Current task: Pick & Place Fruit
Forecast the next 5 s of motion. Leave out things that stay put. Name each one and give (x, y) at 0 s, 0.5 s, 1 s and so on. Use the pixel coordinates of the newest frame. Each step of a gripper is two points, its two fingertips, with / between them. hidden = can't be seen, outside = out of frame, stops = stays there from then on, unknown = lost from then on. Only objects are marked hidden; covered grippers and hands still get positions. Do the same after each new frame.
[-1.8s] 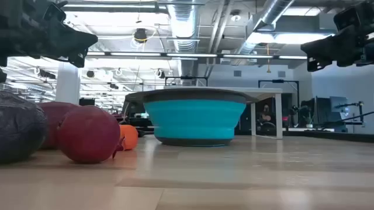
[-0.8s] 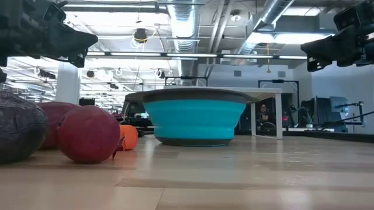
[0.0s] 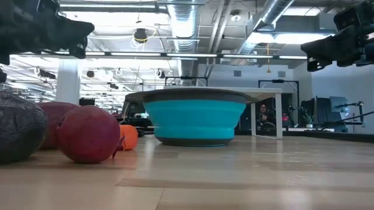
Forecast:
teal collapsible colander: (193, 116) (193, 116) (193, 116) (193, 116) (193, 116) (189, 111) (200, 44) (201, 45) (213, 55) (207, 69) (196, 76)
robot's left gripper: (94, 28)/(94, 28) (112, 34)/(112, 33) (158, 71)/(156, 68) (156, 91)/(161, 85) (154, 109)/(160, 103) (163, 106)/(165, 104) (176, 54)/(176, 53) (181, 45)/(182, 44) (197, 56)/(197, 56) (191, 68)/(191, 68) (179, 74)/(180, 73)

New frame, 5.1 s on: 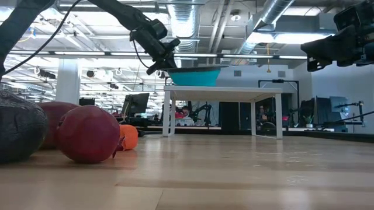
robot's left gripper: (179, 74)/(180, 73) (179, 76)/(180, 75) (180, 77)/(182, 76) (178, 79)/(184, 73) (170, 50)/(175, 44) (145, 13)/(142, 5) (108, 48)/(105, 46) (59, 102)/(62, 99) (35, 114)/(43, 116) (20, 118)/(26, 122) (25, 117)/(28, 120)

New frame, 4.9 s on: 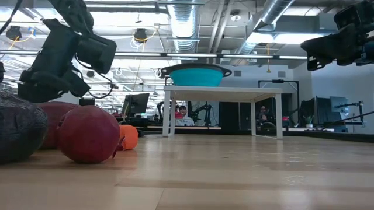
dark avocado: hidden hidden (193, 29) (191, 60) hidden hidden hidden hidden hidden hidden hidden
robot's left gripper: (20, 119)/(23, 122) (113, 81)/(117, 75) (200, 33)/(204, 24) (194, 72)/(200, 70) (193, 76)/(200, 73) (191, 76)/(198, 75) (188, 83)/(196, 84) (192, 81)/(199, 81) (191, 80)/(200, 80) (191, 66)/(201, 64) (177, 21)/(181, 16)
robot's right gripper: (304, 44)/(303, 45) (304, 44)/(303, 45) (304, 41)/(302, 42) (304, 36)/(303, 37) (304, 36)/(303, 37) (304, 36)/(303, 37) (304, 36)/(303, 37) (304, 36)/(303, 37) (304, 36)/(303, 37) (304, 36)/(303, 37) outside

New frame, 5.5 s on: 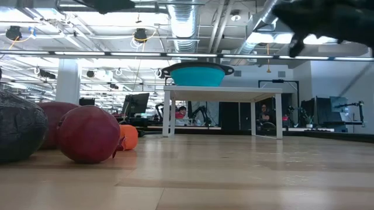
small orange fruit: (124, 137) (124, 137) (124, 137) (124, 137) (124, 137) (125, 137) (125, 137) (125, 137) (128, 131) (160, 58) hidden
robot's left gripper: (134, 5)/outside (119, 29)/(112, 18) (117, 37)/(109, 27) (117, 37)/(110, 27) (117, 37)/(110, 27) (117, 36)/(110, 26) (118, 36)/(110, 25) (118, 35)/(111, 24) (118, 34)/(111, 23) (122, 44)/(115, 35) (130, 53)/(124, 46)
robot's right gripper: (269, 9)/(269, 10) (172, 25)/(172, 26) (118, 61)/(118, 62) (129, 115)/(129, 115) (162, 145)/(162, 145) (147, 114)/(150, 117) (112, 114)/(125, 120) (113, 135)/(122, 134) (110, 137)/(116, 136) (148, 35)/(152, 42) (194, 35)/(200, 38)

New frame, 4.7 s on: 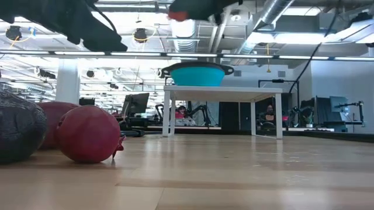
round red pomegranate: (89, 134) (89, 134) (89, 134) (89, 134) (89, 134) (89, 134) (89, 134) (89, 134) (89, 134) (119, 126) (134, 103)
robot's left gripper: (127, 48)/(121, 40) (131, 51)/(125, 44) (131, 50)/(126, 42) (132, 49)/(126, 41) (132, 49)/(126, 41) (131, 48)/(125, 40) (126, 49)/(117, 40) (124, 47)/(114, 34) (124, 46)/(115, 32) (125, 45)/(115, 31) (131, 41)/(123, 14)
robot's right gripper: (172, 9)/(177, 16) (200, 54)/(206, 56) (202, 79)/(209, 80) (201, 83)/(210, 84) (197, 75)/(207, 76) (188, 47)/(198, 49) (161, 5)/(168, 18) (102, 36)/(113, 57) (53, 136)/(77, 121) (81, 137)/(92, 128) (140, 67)/(144, 58)

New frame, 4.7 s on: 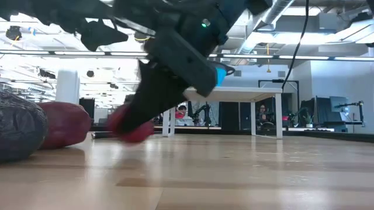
round red pomegranate: (131, 123) (136, 90) (141, 56) (142, 41) (141, 39) hidden hidden hidden hidden hidden hidden
robot's left gripper: (128, 37)/(118, 16) (142, 47)/(139, 23) (147, 62)/(149, 44) (150, 50)/(150, 32) (150, 46)/(149, 32) (138, 28)/(123, 6) (126, 1)/outside outside outside outside outside
robot's right gripper: (122, 123)/(125, 116) (142, 61)/(147, 52) (144, 53)/(151, 44) (136, 44)/(144, 35) (134, 53)/(145, 41) (161, 49)/(169, 37) outside outside outside outside outside/(118, 1)

